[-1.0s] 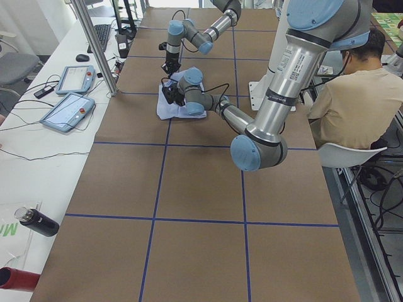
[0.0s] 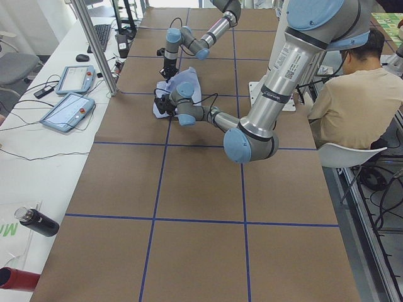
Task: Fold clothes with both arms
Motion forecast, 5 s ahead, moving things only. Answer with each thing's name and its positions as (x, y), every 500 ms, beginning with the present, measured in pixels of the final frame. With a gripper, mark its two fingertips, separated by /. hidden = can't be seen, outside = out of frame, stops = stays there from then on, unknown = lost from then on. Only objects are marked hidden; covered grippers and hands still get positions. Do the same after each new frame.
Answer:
robot's left gripper: (165, 110)/(164, 109) (161, 114)/(158, 107) (153, 114)/(149, 104) (149, 123)/(149, 112) (148, 149)/(152, 138) (145, 173)/(152, 161) (135, 191)/(145, 178) (144, 195)/(157, 176) (148, 197)/(160, 177) (155, 197)/(167, 178) (159, 191)/(171, 172)
robot's right gripper: (167, 82)/(168, 82) (162, 80)/(168, 79) (154, 74)/(166, 72) (155, 63)/(164, 59) (163, 41)/(168, 36) (177, 20)/(179, 15) (185, 14)/(185, 8) (187, 14)/(187, 9) (189, 14)/(190, 9) (193, 14)/(194, 9) (194, 14)/(194, 9)

